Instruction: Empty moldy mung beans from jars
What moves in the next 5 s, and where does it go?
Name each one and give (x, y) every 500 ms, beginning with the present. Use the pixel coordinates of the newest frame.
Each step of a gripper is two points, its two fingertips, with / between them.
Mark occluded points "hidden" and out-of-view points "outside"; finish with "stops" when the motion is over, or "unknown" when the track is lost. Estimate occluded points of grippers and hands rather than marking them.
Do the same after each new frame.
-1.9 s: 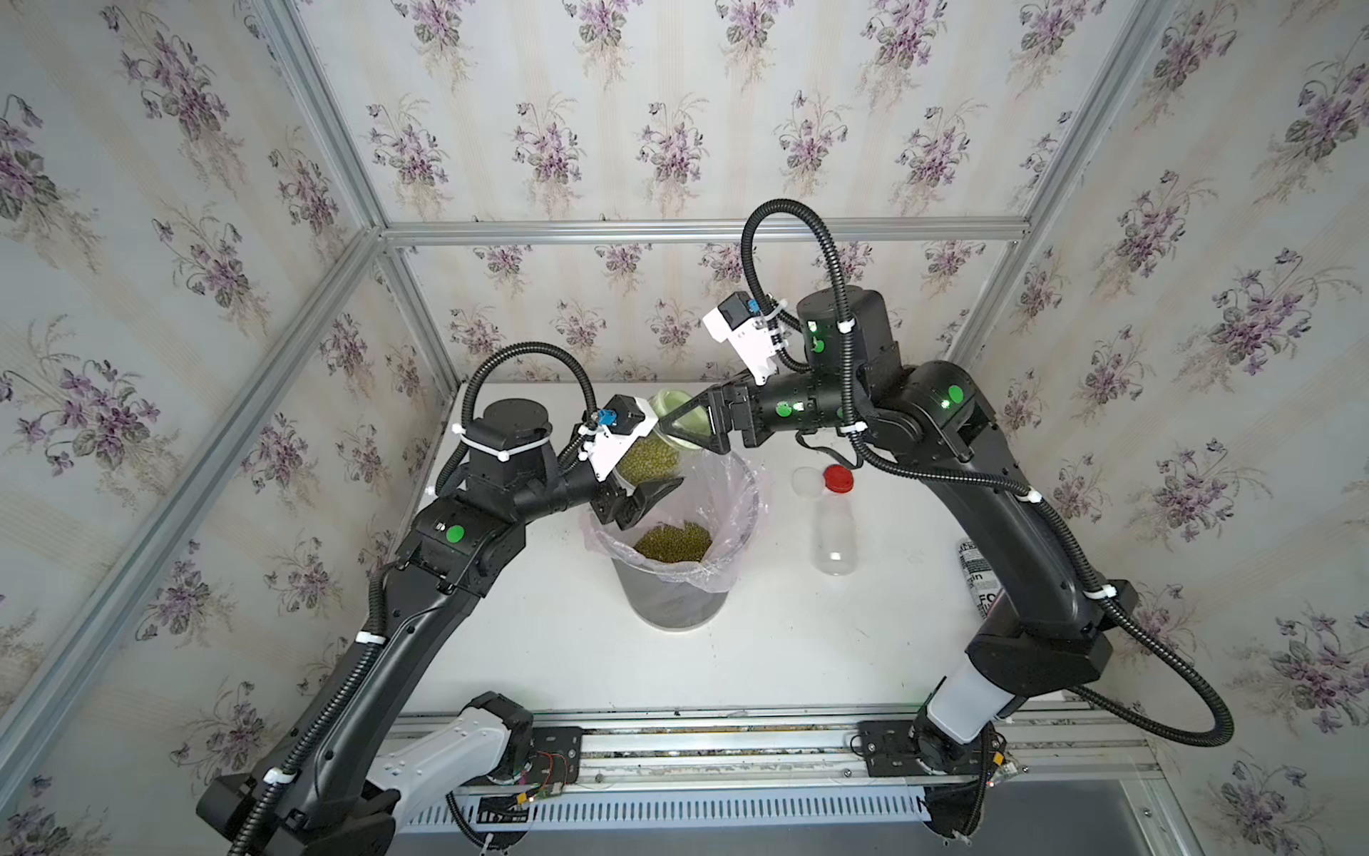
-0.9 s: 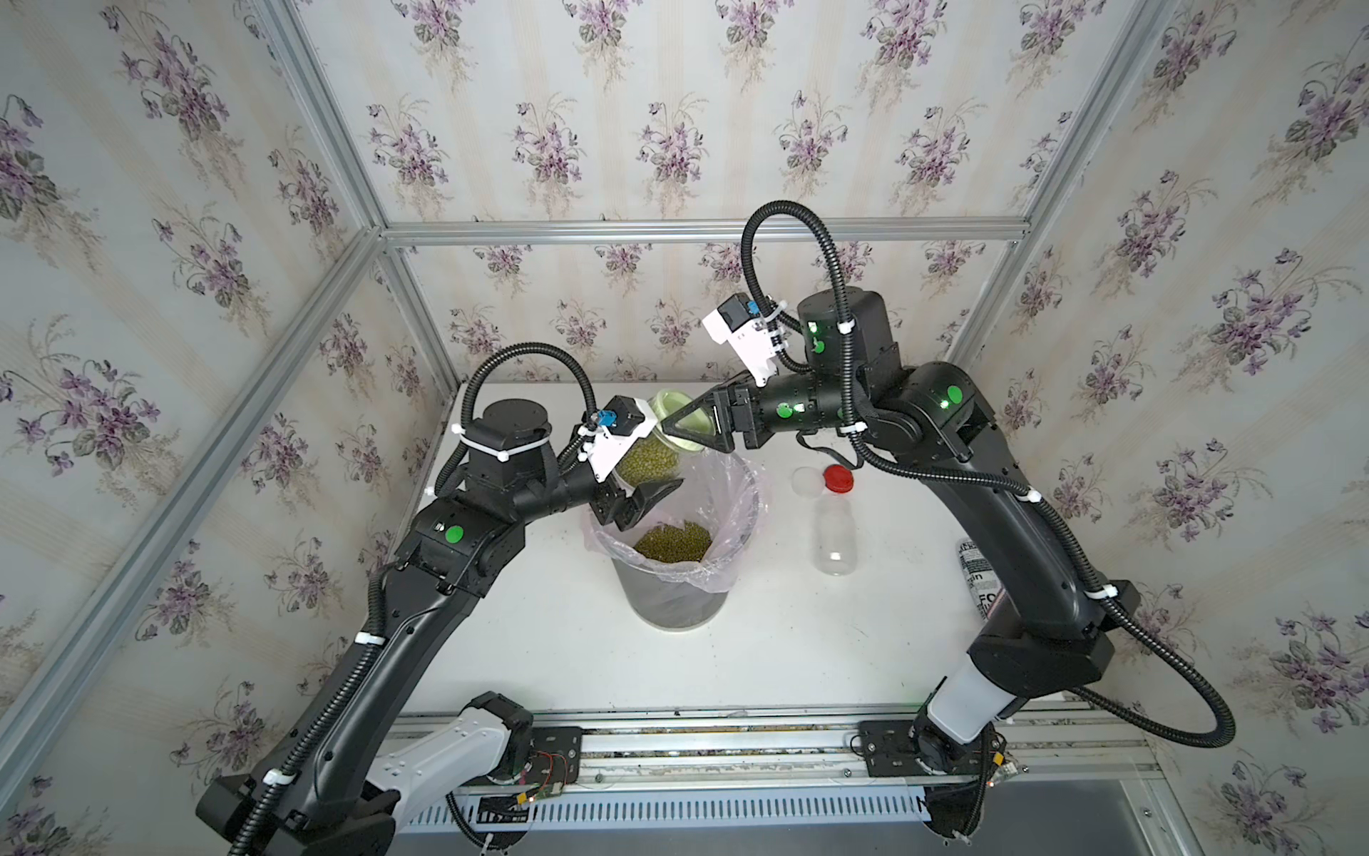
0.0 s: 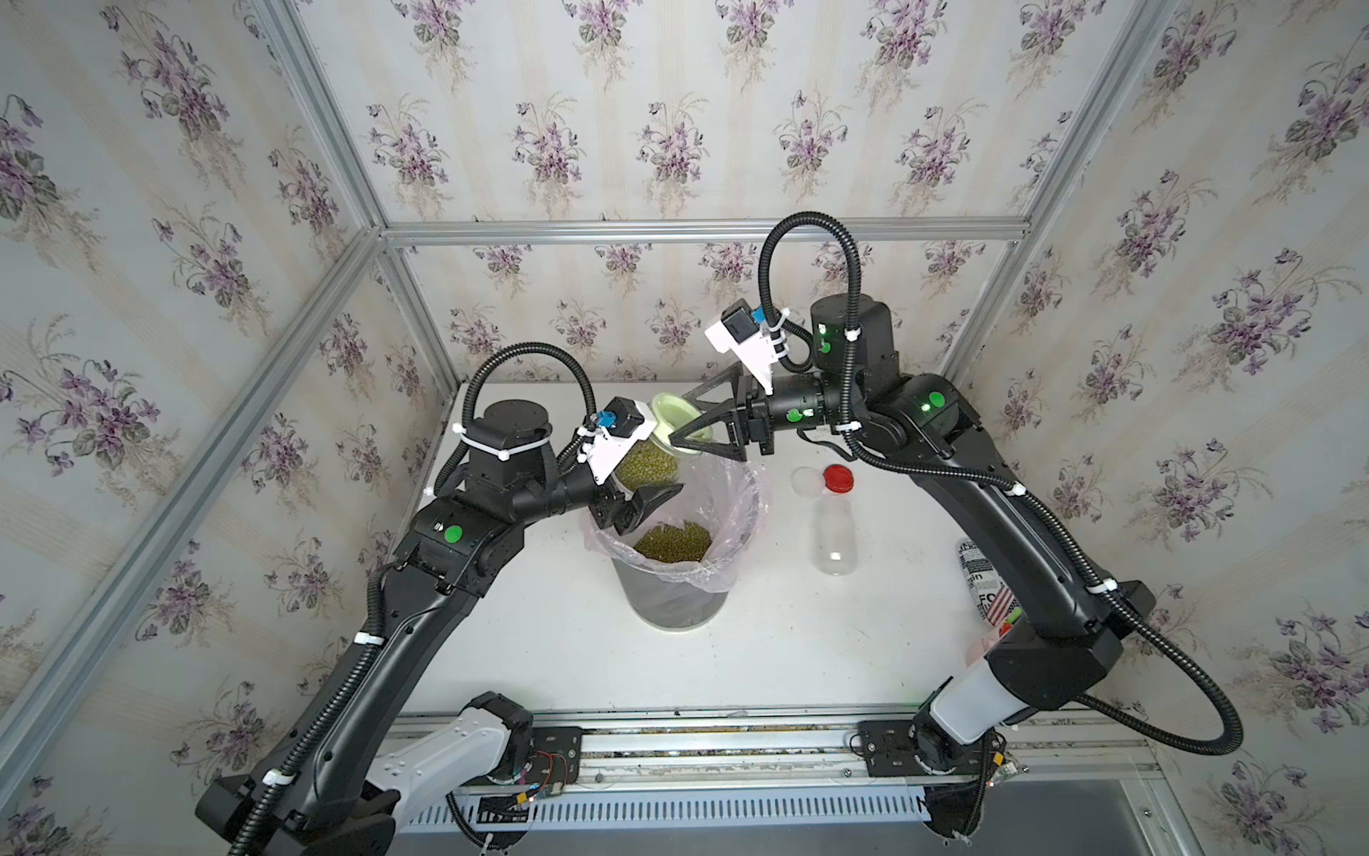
light green lid: (678, 422) (691, 434) (695, 432) (697, 428) (701, 421) (710, 414) (720, 407) (721, 392) (730, 348) (752, 360) (776, 386)
robot's right gripper: (672, 438)/(681, 407) (696, 456)/(688, 415) (711, 459)/(693, 417) (713, 443)/(693, 405) (716, 434)/(693, 398) (703, 421)/(687, 393) (730, 428)/(707, 392) (738, 406)/(709, 369) (734, 358)/(726, 329) (753, 347)/(778, 333) (780, 388)/(816, 383)

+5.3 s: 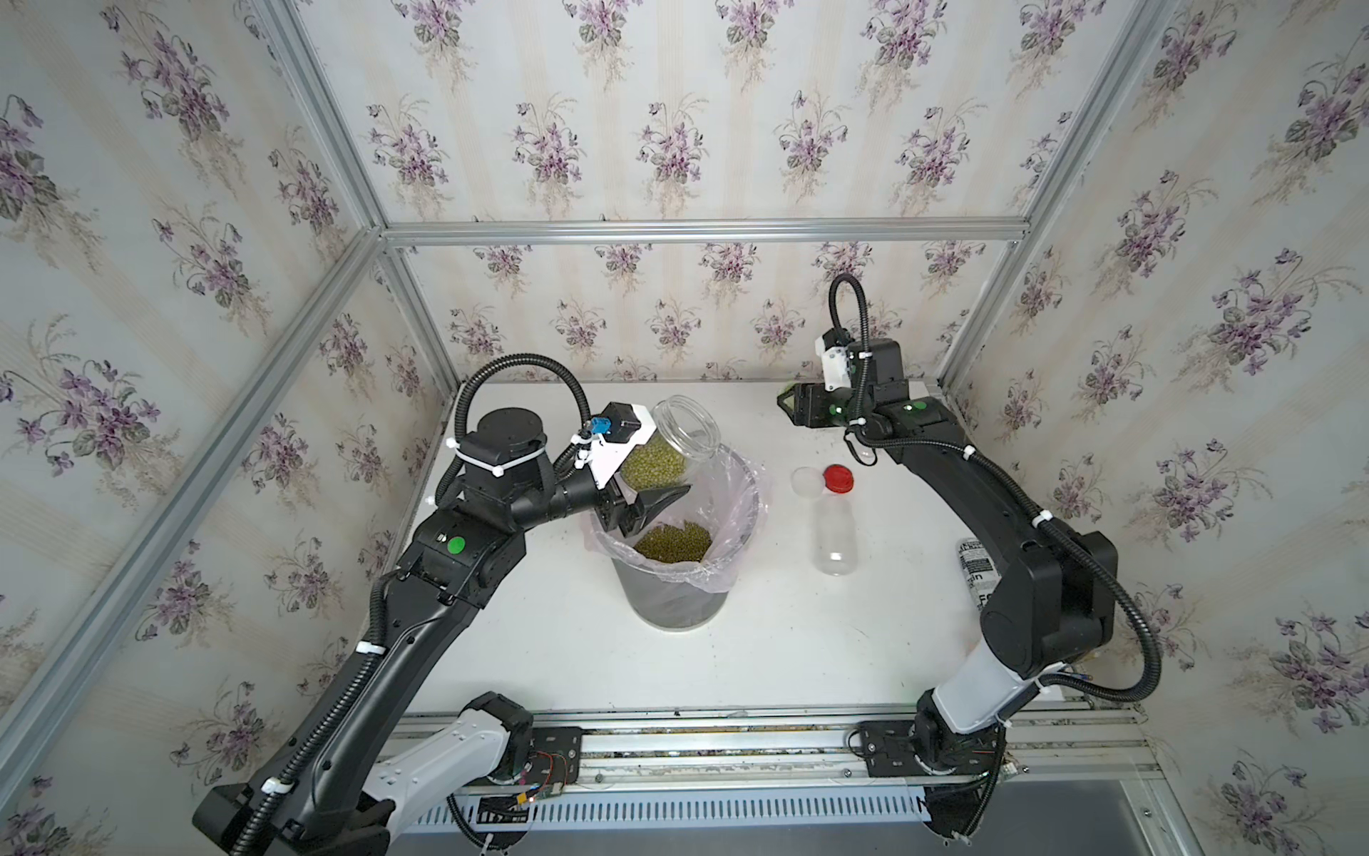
clear wide-mouth jar: (667, 443) (666, 444) (667, 445) (667, 445) (667, 445) (667, 444) (665, 443) (659, 437) (641, 427) (630, 422) (629, 427)
light green lid: (791, 402) (820, 443) (861, 486) (886, 507) (888, 494) stops
portion of mung beans: (652, 460) (651, 461) (652, 462) (652, 462) (652, 462) (652, 462) (650, 460) (644, 454) (628, 446) (615, 437) (609, 432)
robot's left gripper: (657, 431)/(687, 486) (657, 434)/(687, 488) (656, 435)/(687, 488) (658, 434)/(688, 487) (658, 433)/(688, 486) (657, 433)/(688, 487) (655, 431)/(687, 484) (644, 424)/(680, 474) (622, 409)/(664, 457) (597, 400)/(641, 449) (610, 406)/(641, 464)
robot's right gripper: (782, 400)/(817, 398) (828, 441)/(863, 448) (873, 496)/(908, 514) (879, 497)/(912, 516) (879, 483)/(910, 501) (872, 483)/(910, 505) (880, 466)/(922, 491) (898, 443)/(942, 470) (859, 434)/(903, 452) (848, 430)/(892, 443) (845, 435)/(889, 447)

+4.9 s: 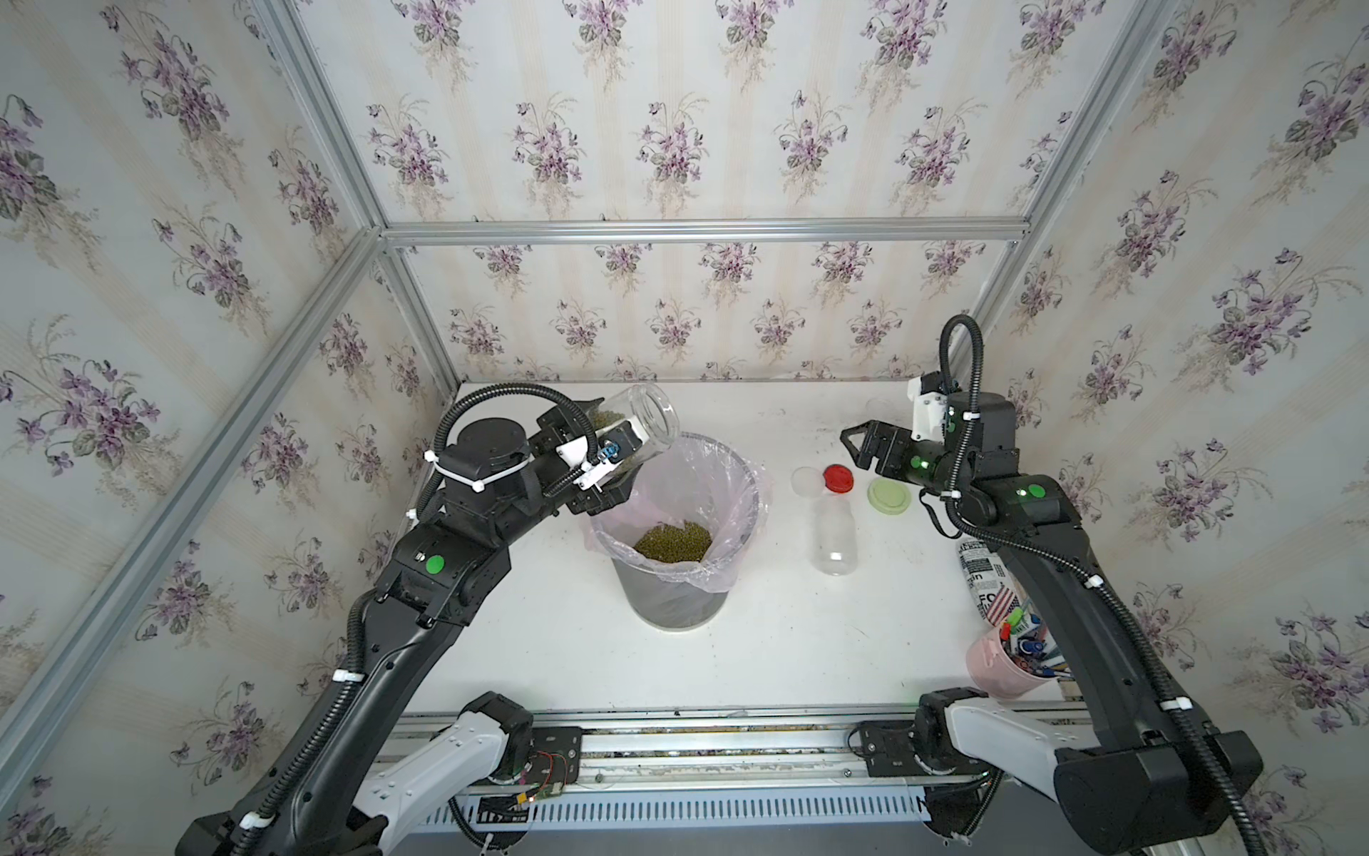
clear wide-mouth jar: (629, 424) (631, 439) (632, 452) (627, 453) (622, 453) (621, 452) (622, 450) (626, 444) (629, 448) stops
portion of mung beans: (607, 430) (613, 440) (618, 448) (618, 450) (618, 452) (618, 452) (620, 453) (624, 449) (628, 452) (632, 458) (634, 463)
robot's left gripper: (604, 402)/(640, 458) (620, 414)/(636, 475) (620, 417)/(627, 476) (620, 415)/(621, 472) (615, 413)/(610, 469) (616, 411)/(606, 466) (617, 412)/(604, 465) (619, 403)/(603, 456) (627, 404)/(603, 453) (636, 411)/(606, 457) (636, 414)/(603, 458)
robot's right gripper: (846, 435)/(890, 447) (843, 433)/(887, 445) (843, 433)/(887, 445) (842, 434)/(886, 446) (842, 434)/(886, 445) (841, 433)/(885, 445) (815, 430)/(857, 436) (776, 415)/(805, 409) (733, 413)/(745, 392) (720, 432)/(732, 406) (719, 439)/(733, 414)

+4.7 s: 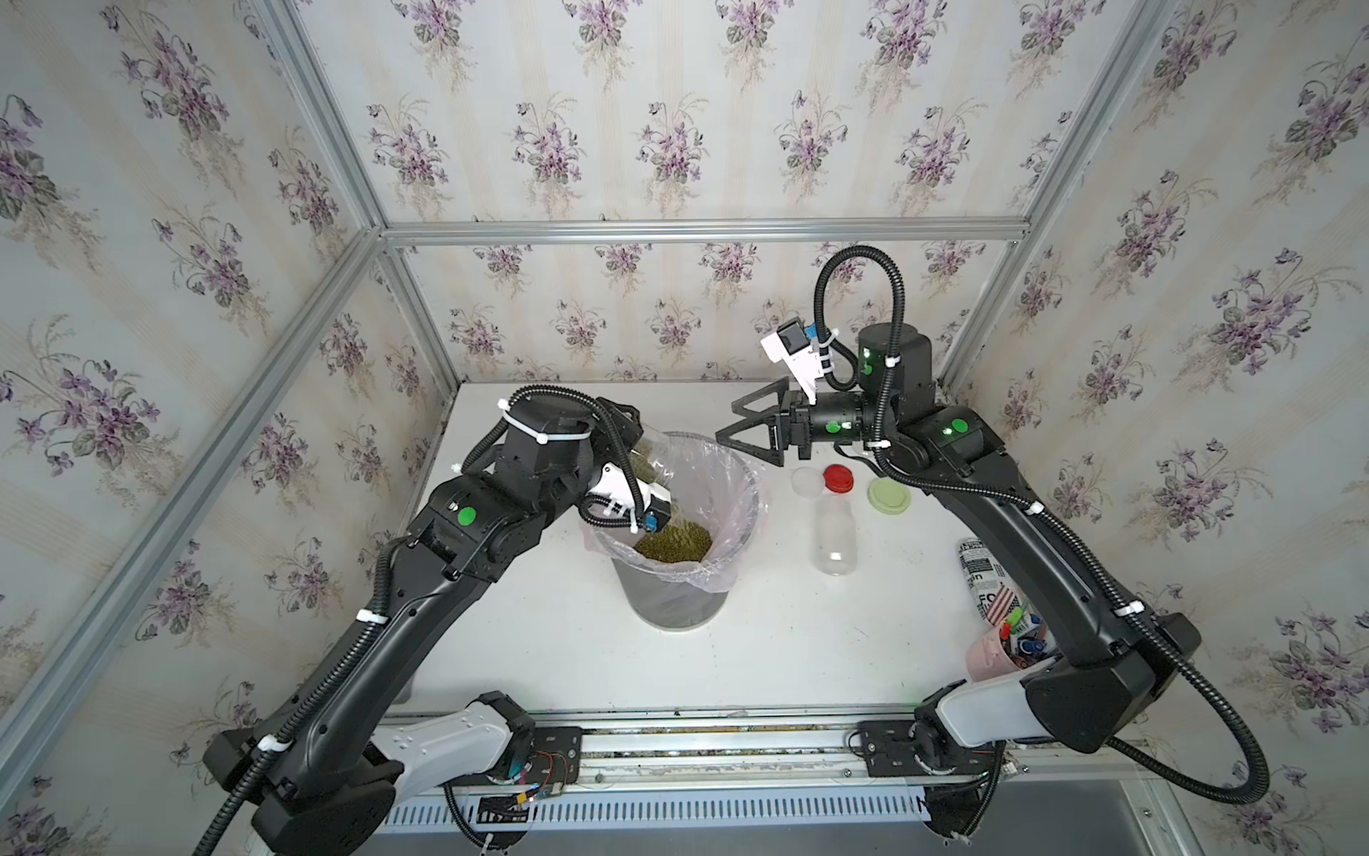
clear wide-mouth jar: (633, 456) (635, 458) (640, 460) (641, 460) (643, 460) (644, 460) (644, 459) (645, 455) (643, 447) (655, 440) (664, 444)
robot's left gripper: (634, 413)/(603, 458) (635, 417)/(600, 460) (638, 419)/(603, 462) (643, 419)/(608, 461) (645, 420)/(611, 462) (645, 421)/(610, 463) (645, 416)/(607, 464) (640, 411)/(604, 460) (604, 407)/(586, 466) (505, 382)/(565, 433) (460, 404)/(541, 406)
robot's right gripper: (720, 435)/(732, 409) (719, 438)/(732, 413) (687, 455)/(695, 423) (645, 466)/(657, 429) (628, 478)/(641, 439) (627, 480)/(635, 450) (625, 481)/(634, 449) (628, 480)/(639, 447) (635, 470)/(650, 438) (645, 460)/(665, 429) (652, 456)/(676, 425)

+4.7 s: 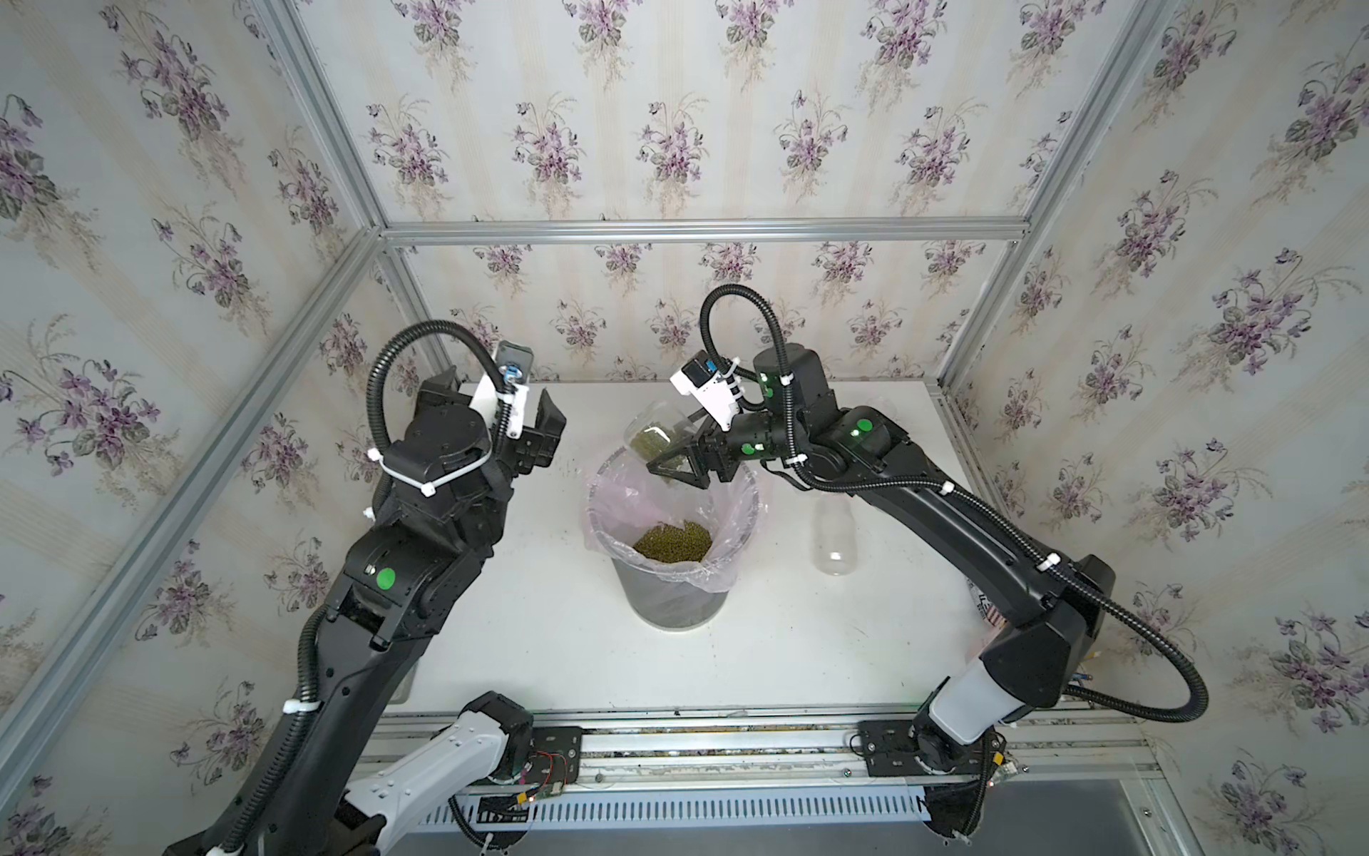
clear wide-mouth jar: (663, 439) (664, 447) (665, 455) (666, 457) (669, 450) (674, 439) (666, 429) (662, 425) (665, 420) (669, 417) (674, 413)
portion of mung beans: (657, 447) (659, 455) (662, 464) (666, 469) (673, 469) (674, 520) (674, 544) stops
robot's left gripper: (458, 370)/(542, 394) (453, 441)/(531, 431) (456, 455)/(528, 437) (449, 463)/(521, 441) stops
robot's right gripper: (653, 463)/(675, 432) (647, 462)/(670, 429) (648, 473)/(672, 439) (643, 479)/(668, 442) (649, 476)/(674, 437) (656, 462)/(683, 419) (645, 449)/(671, 407) stops

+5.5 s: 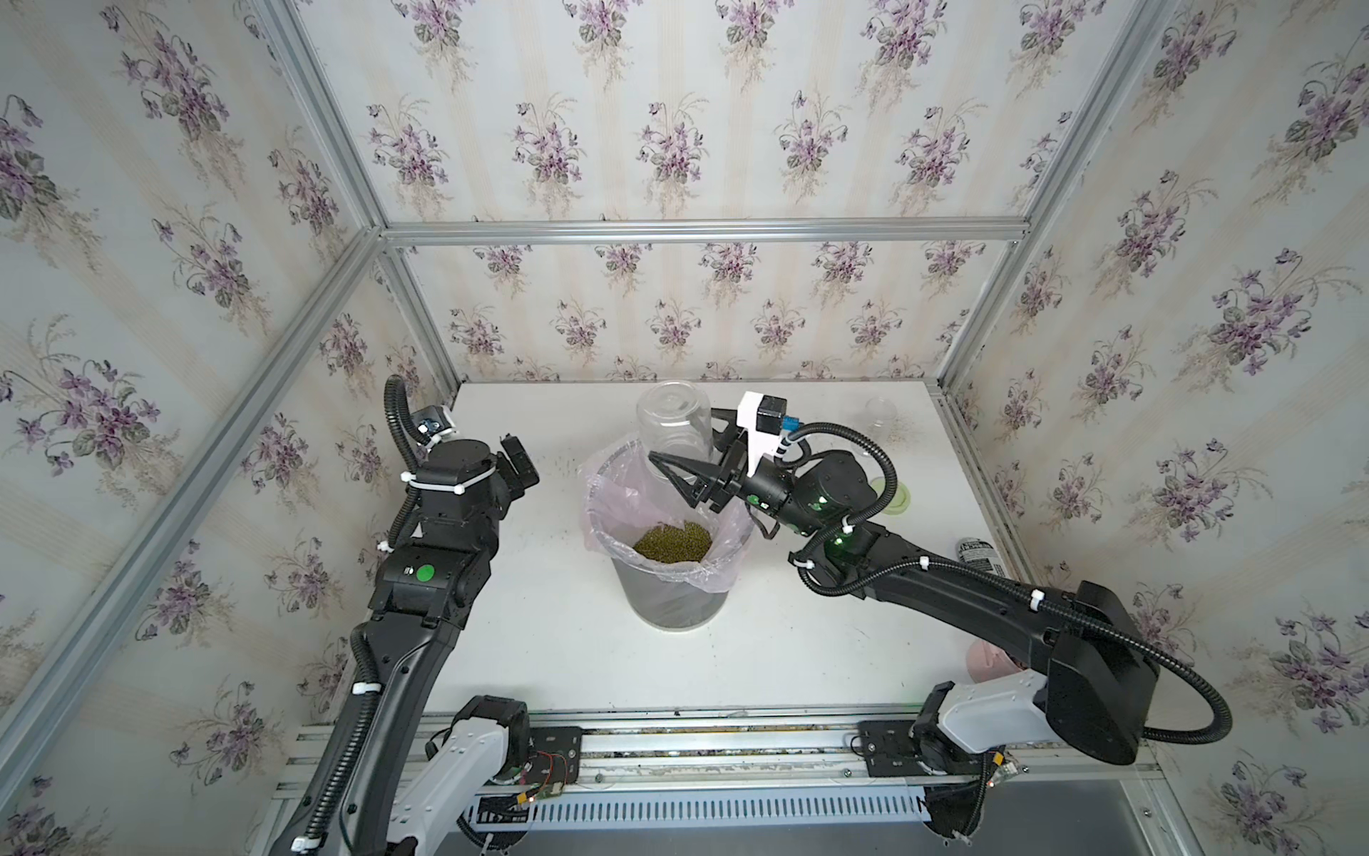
clear wide-mouth jar: (676, 424) (655, 383) (669, 385) (711, 380) (808, 368) (814, 411) (808, 463) (796, 473) (786, 483) (784, 489) (783, 494)
robot's right gripper: (655, 448)/(680, 409) (632, 405)/(664, 373) (643, 409)/(673, 394) (708, 377)/(732, 379) (791, 361)/(822, 372) (795, 405)/(834, 414) (788, 468)/(827, 474) (776, 468)/(813, 472) (763, 481)/(801, 483) (763, 489)/(801, 491) (760, 497)/(797, 498)

